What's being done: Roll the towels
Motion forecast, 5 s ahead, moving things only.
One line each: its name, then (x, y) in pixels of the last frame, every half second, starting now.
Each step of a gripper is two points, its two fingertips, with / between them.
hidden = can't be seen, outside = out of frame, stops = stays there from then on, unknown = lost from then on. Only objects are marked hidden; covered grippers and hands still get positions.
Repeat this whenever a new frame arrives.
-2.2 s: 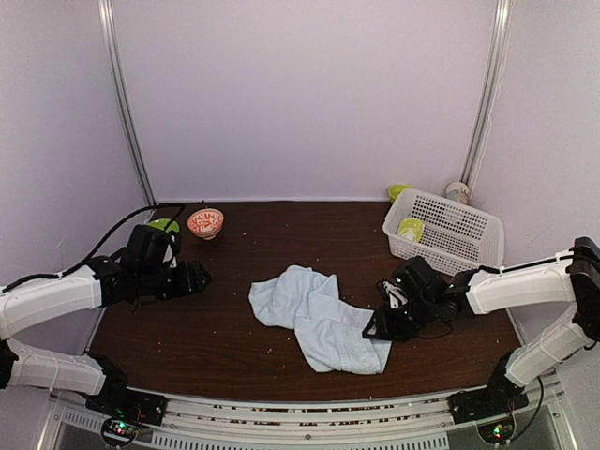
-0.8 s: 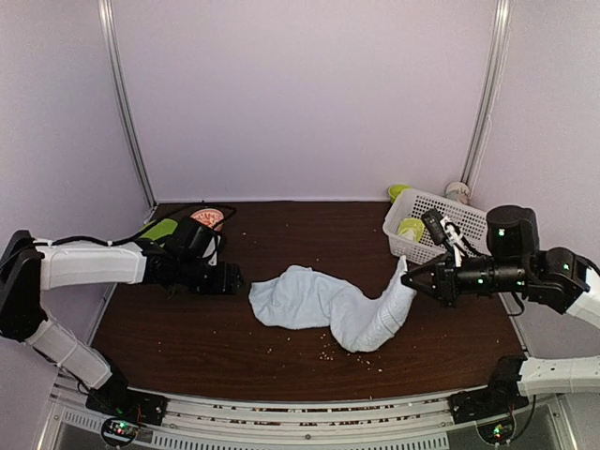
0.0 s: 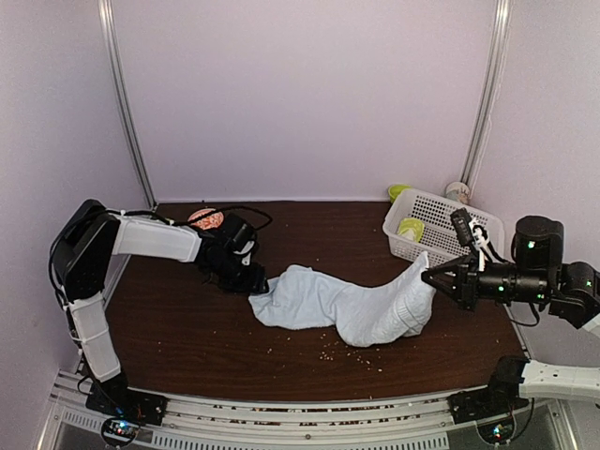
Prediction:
light blue towel: (345, 305) (346, 304) (326, 218) (316, 292) (318, 292) (318, 292) (318, 292) (318, 292) (317, 292) (315, 294) (314, 299)
robot's left gripper: (247, 290)/(269, 291) (261, 293)/(262, 293) (166, 140)/(167, 140) (166, 301)/(197, 295) (192, 280)/(212, 277) (216, 303)/(240, 302) (213, 290)/(237, 286) (220, 292)/(221, 292) (209, 261)/(210, 261) (205, 266)/(206, 266) (196, 265)/(197, 265)
robot's right gripper: (421, 277)/(421, 277) (423, 271)/(423, 271) (455, 188)/(455, 188) (411, 292)/(427, 287) (395, 294)/(408, 293) (390, 288)/(404, 288) (392, 283)/(407, 283) (394, 283)/(408, 283) (391, 308)/(406, 310) (396, 325)/(396, 325) (427, 239)/(427, 239)

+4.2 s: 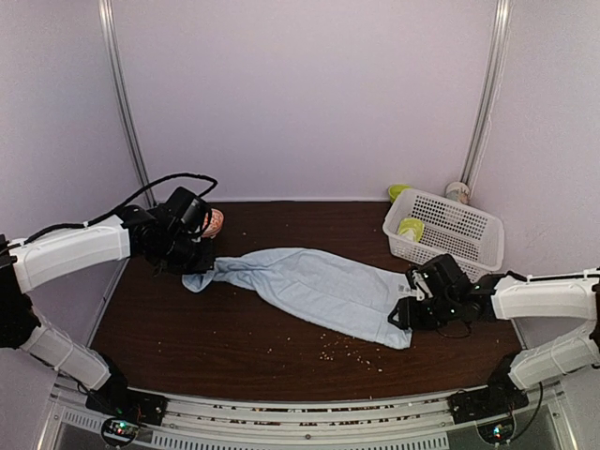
light blue towel: (316, 292) (315, 297) (313, 302) (333, 267) (321, 283) (316, 313) (314, 301) (312, 295) (305, 281) (314, 281) (293, 352)
robot's left gripper: (207, 265)/(208, 265) (199, 264)/(199, 264) (200, 278)/(200, 278) (176, 220)/(177, 220) (108, 193)/(108, 193) (193, 257)/(193, 257) (190, 245)/(190, 245) (186, 237)/(187, 237) (157, 227)/(157, 227) (77, 225)/(77, 225) (165, 259)/(165, 259)
robot's right gripper: (388, 320)/(404, 321) (400, 281)/(400, 281) (423, 278)/(423, 278) (466, 216)/(466, 215) (523, 182)/(524, 182) (432, 247)/(433, 247) (421, 245)/(421, 245) (418, 238)/(418, 238) (427, 223)/(427, 223) (524, 197)/(524, 196) (422, 265)/(423, 265)

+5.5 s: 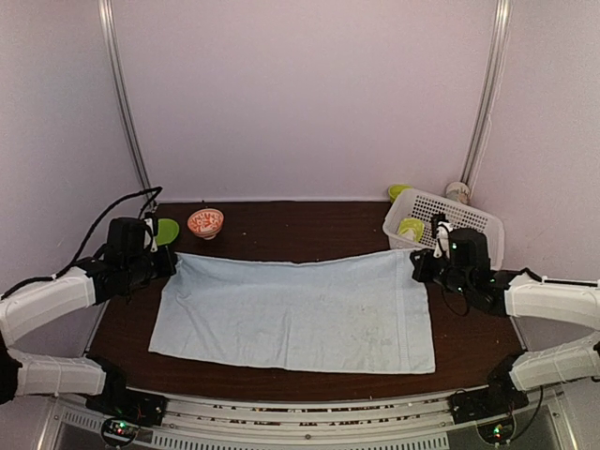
light blue towel: (298, 313) (293, 304) (293, 304) (294, 316) (294, 325) stops
robot's left gripper: (174, 257)/(175, 257) (169, 244)/(170, 243) (168, 241)/(168, 241) (159, 270)/(159, 270) (154, 291)/(154, 291) (152, 302)/(156, 299) (137, 306)/(161, 286) (144, 305)/(167, 290) (145, 301)/(167, 288) stops
robot's right gripper: (412, 255)/(413, 256) (409, 240)/(410, 240) (412, 243)/(412, 243) (417, 270)/(417, 270) (420, 292)/(420, 292) (419, 306)/(421, 306) (407, 309)/(433, 311) (418, 311)/(431, 315) (423, 318)/(423, 318) (427, 297)/(427, 297) (426, 304)/(442, 307)

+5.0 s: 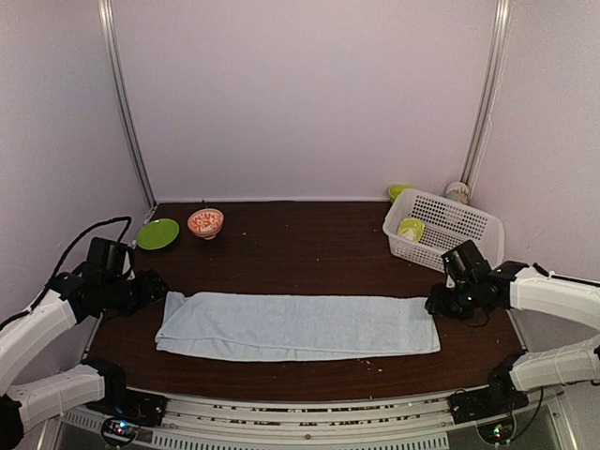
light blue towel: (295, 327) (295, 327) (298, 327) (304, 327) (315, 328) (319, 329) (323, 328) stops
robot's left gripper: (146, 299)/(168, 287) (148, 299)/(170, 287) (149, 299)/(171, 287) (152, 299)/(173, 286) (160, 304)/(181, 293) (173, 317)/(193, 310) (173, 321)/(193, 314) (185, 300)/(205, 295) (196, 301)/(196, 301) (182, 296)/(184, 296) (180, 297)/(202, 294)
robot's right gripper: (426, 306)/(442, 309) (425, 337)/(434, 339) (432, 339)/(432, 339) (449, 328)/(449, 328) (433, 312)/(447, 314) (346, 324)/(357, 321) (372, 334)/(382, 332) (375, 332)/(385, 330) (377, 332)/(385, 330) (374, 330)/(383, 329) (371, 320)/(387, 317)

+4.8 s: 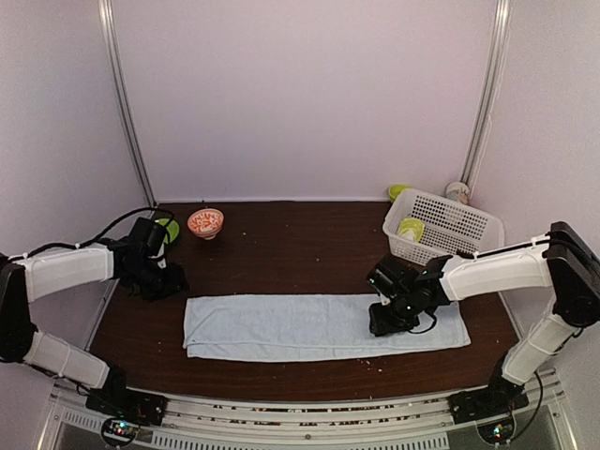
robot's left gripper: (169, 295)/(190, 289) (194, 319)/(216, 321) (201, 329)/(225, 336) (178, 339)/(199, 328) (178, 323)/(201, 312) (176, 331)/(199, 327) (178, 329)/(201, 325) (180, 330)/(203, 326) (187, 335)/(207, 333) (183, 352)/(200, 353) (187, 356)/(198, 356)
robot's right gripper: (371, 329)/(387, 326) (375, 312)/(391, 310) (390, 326)/(406, 324) (390, 319)/(406, 318) (384, 325)/(399, 323) (381, 348)/(394, 344) (393, 343)/(395, 342) (386, 345)/(396, 342) (393, 344)/(393, 344) stops

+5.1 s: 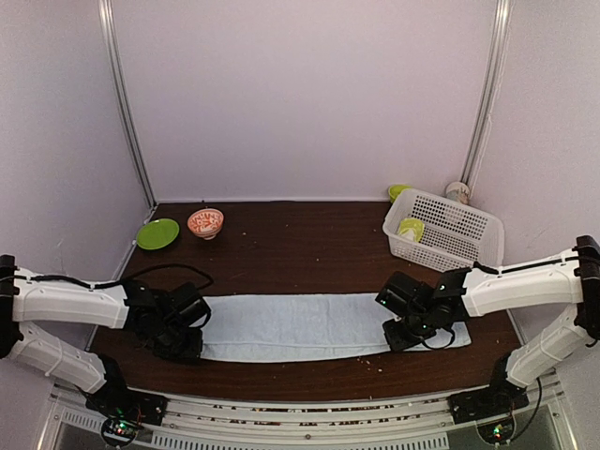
light blue towel: (324, 326) (324, 326) (323, 328) (323, 331) (322, 332) (318, 331) (312, 330) (296, 331) (292, 331) stops
robot's left gripper: (191, 356)/(194, 356) (191, 355)/(192, 355) (191, 354)/(192, 354) (190, 354)/(192, 354) (169, 337)/(191, 336) (234, 316)/(243, 317) (219, 331)/(220, 331) (190, 333)/(191, 333) stops
robot's right gripper: (394, 340)/(394, 340) (395, 338)/(395, 338) (403, 346)/(403, 346) (406, 357)/(406, 357) (395, 337)/(409, 333) (420, 316)/(433, 317) (413, 310)/(426, 311) (414, 317)/(424, 318) (419, 308)/(431, 309) (422, 325)/(432, 327) (426, 343)/(430, 344)

